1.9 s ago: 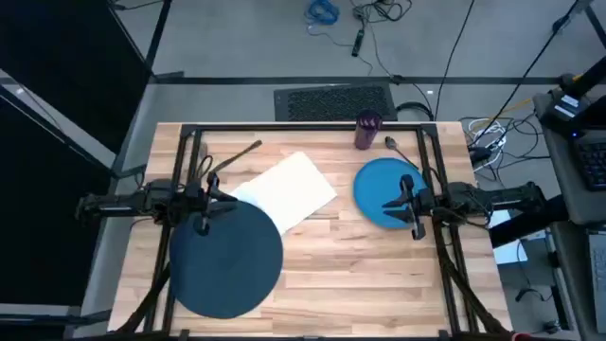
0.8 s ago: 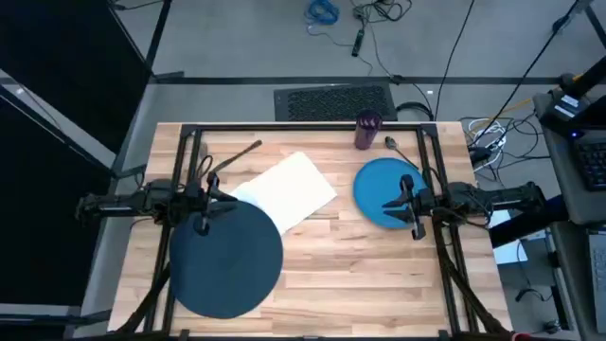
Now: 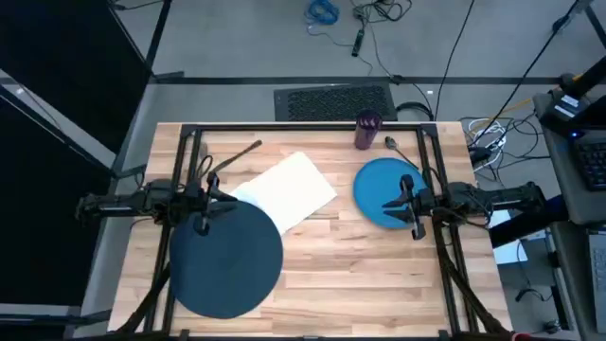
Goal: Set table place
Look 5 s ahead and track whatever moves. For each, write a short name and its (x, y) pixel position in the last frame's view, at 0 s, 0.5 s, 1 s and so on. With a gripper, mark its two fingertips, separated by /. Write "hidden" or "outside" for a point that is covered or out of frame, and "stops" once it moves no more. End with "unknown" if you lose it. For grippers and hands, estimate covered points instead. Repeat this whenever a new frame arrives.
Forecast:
left gripper: (238, 199)/(236, 207) (238, 199)/(236, 207) (238, 199)/(236, 207) (238, 198)/(236, 206) (231, 183)/(230, 191) (224, 156)/(224, 164) (223, 147)/(224, 156) (228, 152)/(228, 161) (216, 170)/(215, 179) (216, 193)/(214, 202) (226, 212)/(223, 220)
right gripper: (382, 206)/(383, 212) (382, 206)/(383, 212) (382, 206)/(383, 212) (382, 206)/(383, 212) (387, 196)/(388, 202) (397, 167)/(396, 173) (371, 149)/(369, 156) (321, 142)/(320, 149) (295, 166)/(294, 173) (285, 189)/(284, 196) (283, 197)/(283, 204)

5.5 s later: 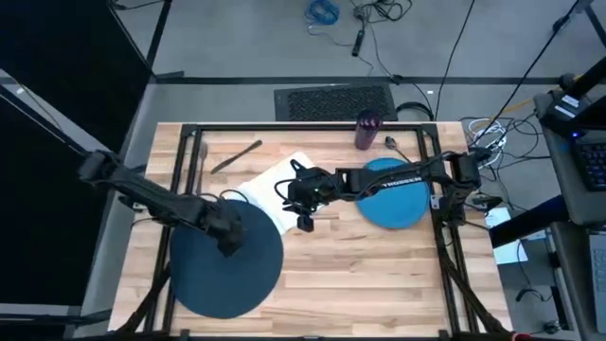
dark blue round placemat: (226, 259) (245, 266) (260, 267) (260, 267) (265, 268) (271, 273) (274, 272) (277, 271) stops
white paper napkin: (277, 199) (289, 203) (298, 206) (298, 206) (300, 205) (302, 206) (302, 202) (301, 198) stops
left gripper: (238, 229)/(234, 236) (259, 235)/(256, 242) (270, 238)/(266, 244) (253, 232)/(249, 239) (260, 241)/(256, 248) (264, 245)/(260, 253) (263, 244)/(258, 251) (261, 243)/(257, 250) (256, 242)/(251, 249) stops
right gripper: (282, 203)/(282, 209) (283, 203)/(282, 209) (294, 213)/(295, 221) (294, 213)/(296, 220) (294, 206)/(298, 212) (296, 205)/(300, 211) (297, 199)/(301, 204) (297, 193)/(302, 198) (301, 206)/(306, 211) (306, 229)/(310, 234) (307, 234)/(312, 238)

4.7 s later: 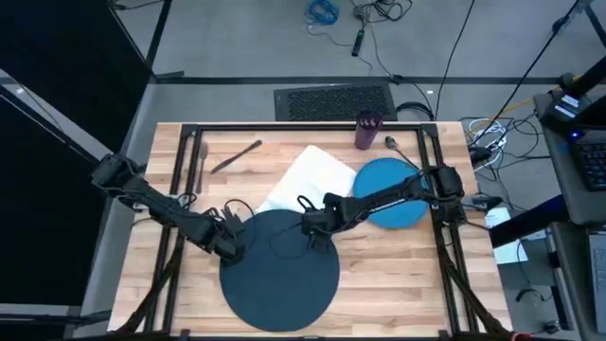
dark blue round placemat: (279, 270) (280, 271) (280, 271) (280, 271) (280, 271) (280, 271) (280, 271) (281, 271) (286, 273) (291, 274) (294, 274)
left gripper: (249, 242)/(245, 248) (253, 242)/(249, 249) (236, 216)/(237, 221) (227, 205)/(231, 210) (229, 218)/(233, 222) (232, 230)/(235, 235) (235, 239)/(237, 243) (237, 241)/(239, 245) (243, 243)/(244, 246) (248, 245)/(249, 248) (252, 246)/(253, 248)
right gripper: (307, 233)/(312, 238) (308, 234)/(312, 238) (322, 229)/(325, 242) (331, 228)/(332, 245) (334, 230)/(332, 244) (336, 233)/(332, 244) (336, 236)/(331, 244) (334, 237)/(330, 244) (334, 236)/(330, 244) (333, 229)/(328, 237) (332, 218)/(326, 226)

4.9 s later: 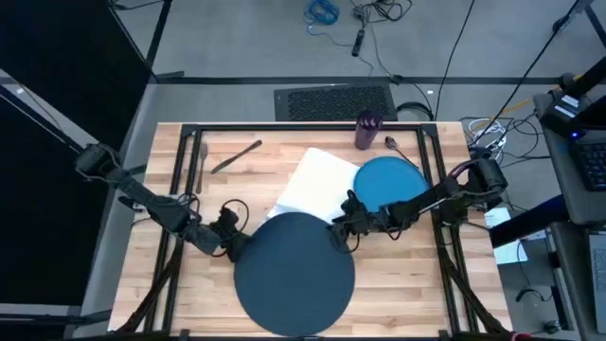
white paper napkin: (309, 200) (309, 200) (309, 200) (308, 200) (303, 199) (302, 198) (302, 197) (301, 196) (297, 189) (297, 183) (297, 182)
left gripper: (252, 246)/(253, 248) (252, 246)/(253, 248) (252, 246)/(253, 248) (253, 248)/(254, 250) (252, 249)/(253, 251) (252, 249)/(253, 251) (252, 249)/(253, 251) (252, 249)/(253, 251) (253, 249)/(254, 251) (252, 255)/(253, 257) (254, 259)/(255, 261)
right gripper: (332, 221)/(326, 228) (331, 209)/(326, 216) (320, 209)/(315, 217) (308, 213)/(305, 220) (302, 209)/(302, 216) (300, 205)/(301, 211) (300, 203)/(301, 208) (298, 199)/(299, 203) (293, 190)/(294, 193) (292, 182)/(294, 185) (289, 180)/(291, 185)

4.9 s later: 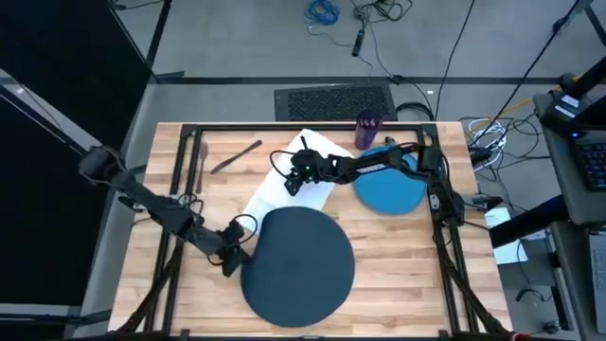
dark blue round placemat: (297, 266) (299, 267) (301, 266) (302, 271) (302, 272) (302, 272) (302, 272) (302, 272) (308, 270) stops
white paper napkin: (297, 182) (297, 182) (295, 182) (295, 181) (295, 181) (295, 181) (297, 173) (297, 170) (301, 170) stops
left gripper: (254, 259)/(255, 260) (256, 262)/(257, 264) (257, 263)/(258, 265) (257, 269)/(258, 271) (257, 269)/(258, 271) (257, 269)/(258, 271) (257, 269)/(258, 271) (257, 269)/(258, 271) (263, 260)/(264, 261) (266, 249)/(267, 251) (266, 247)/(266, 250)
right gripper: (288, 177)/(291, 182) (292, 192)/(294, 196) (293, 182)/(294, 185) (292, 180)/(294, 184) (290, 192)/(294, 196) (292, 196)/(294, 199) (294, 182)/(296, 185) (291, 175)/(293, 178) (311, 194)/(312, 197) (321, 199)/(323, 203) (321, 199)/(324, 203)

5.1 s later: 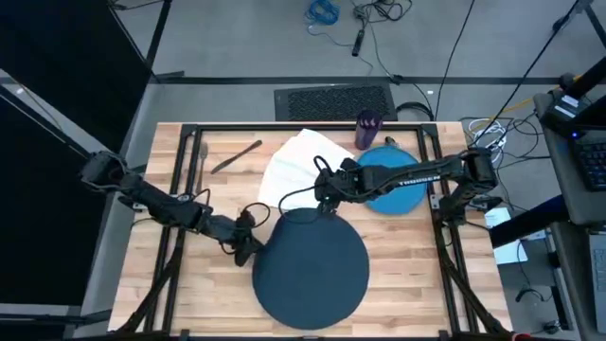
blue plate: (389, 180) (389, 180) (389, 180) (389, 180) (389, 180) (389, 180) (389, 180) (389, 176) (377, 186) (347, 212) (319, 237)
left gripper: (266, 246)/(266, 250) (261, 241)/(261, 248) (255, 220)/(258, 227) (241, 177)/(247, 184) (241, 169)/(246, 175) (242, 171)/(248, 178) (248, 173)/(253, 179) stops
right gripper: (321, 199)/(324, 203) (322, 198)/(325, 203) (327, 197)/(330, 203) (365, 194)/(368, 201) (369, 203)/(374, 209) (370, 207)/(374, 215) (369, 206)/(373, 213) (368, 205)/(370, 209) (360, 209)/(362, 213) (339, 236)/(340, 240) (319, 262)/(320, 266)

